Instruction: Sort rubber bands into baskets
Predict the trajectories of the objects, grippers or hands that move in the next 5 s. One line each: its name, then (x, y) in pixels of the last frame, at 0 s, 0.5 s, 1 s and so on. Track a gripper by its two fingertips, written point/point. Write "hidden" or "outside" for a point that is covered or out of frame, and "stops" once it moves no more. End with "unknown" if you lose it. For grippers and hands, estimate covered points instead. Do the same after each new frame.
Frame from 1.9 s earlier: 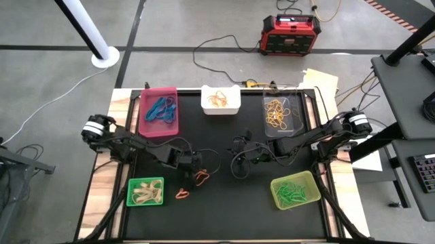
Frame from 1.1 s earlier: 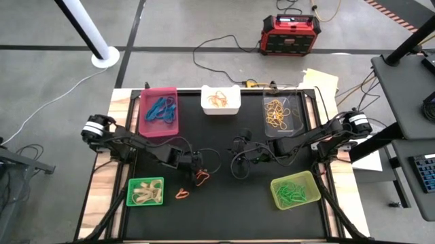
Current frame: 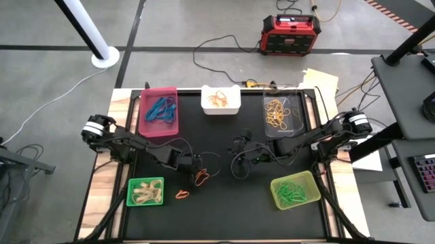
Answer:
orange rubber band: (201, 174) (204, 171) (206, 166) (208, 164) (210, 164) (211, 163) (214, 115) (215, 101) stops
left gripper: (198, 174)/(197, 176) (201, 171)/(199, 173) (203, 167)/(202, 169) (204, 165)/(203, 167) (205, 164)/(204, 168) (205, 161)/(203, 170) (200, 161)/(197, 171) (199, 162)/(196, 172) (200, 166)/(195, 176) (200, 176)/(195, 184) (200, 179)/(198, 182)
right gripper: (226, 149)/(230, 160) (224, 152)/(228, 163) (218, 158)/(221, 168) (212, 161)/(215, 170) (211, 161)/(213, 168) (213, 163)/(213, 165) (215, 114)/(216, 116) (218, 100)/(219, 103) (218, 103)/(221, 111) (224, 124)/(226, 134) (234, 144)/(238, 154)

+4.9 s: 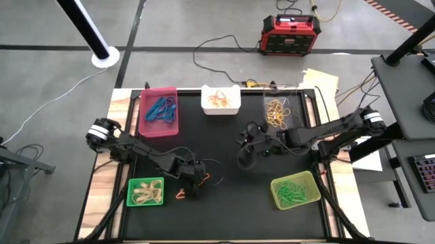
orange rubber band: (203, 179) (205, 175) (207, 166) (208, 148) (209, 130) (212, 118) (215, 107) (217, 98) stops
orange rubber band: (182, 194) (182, 194) (182, 194) (182, 194) (182, 194) (182, 194) (183, 194) (183, 194) (185, 193) (190, 189) (201, 180)
left gripper: (200, 180)/(198, 182) (202, 176)/(200, 179) (203, 173)/(201, 176) (203, 170)/(200, 176) (202, 167)/(198, 176) (196, 174)/(192, 183) (190, 183)/(185, 191) (184, 192)/(180, 198) (183, 193)/(182, 195) (188, 188)/(186, 190) (198, 179)/(197, 182)
right gripper: (236, 141)/(239, 151) (229, 155)/(232, 165) (223, 158)/(225, 167) (218, 143)/(219, 149) (212, 129)/(213, 132) (211, 121)/(211, 125) (210, 114)/(211, 122) (210, 111)/(211, 121) (210, 125)/(211, 135) (213, 141)/(215, 151) (210, 169)/(212, 179)

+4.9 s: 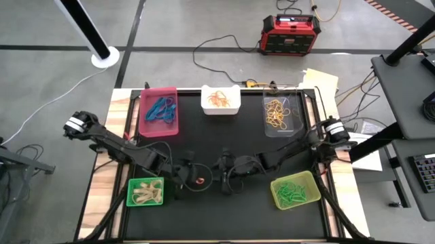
orange rubber band: (200, 181) (206, 178) (209, 155) (211, 127) (213, 99) (215, 100) stops
left gripper: (196, 180)/(196, 182) (203, 176)/(202, 178) (200, 168)/(199, 173) (196, 158)/(194, 167) (192, 148)/(190, 161) (195, 144)/(193, 155) (190, 136)/(188, 146) (169, 132)/(167, 142) (159, 133)/(157, 143) (164, 141)/(162, 151) (168, 147)/(165, 157)
right gripper: (211, 168)/(213, 179) (207, 173)/(209, 180) (209, 152)/(210, 157) (213, 125)/(214, 128) (216, 98)/(217, 100) (217, 94)/(217, 101) (217, 99)/(217, 109) (237, 118)/(237, 127) (254, 130)/(255, 139) (268, 135)/(270, 143) (284, 138)/(285, 146)

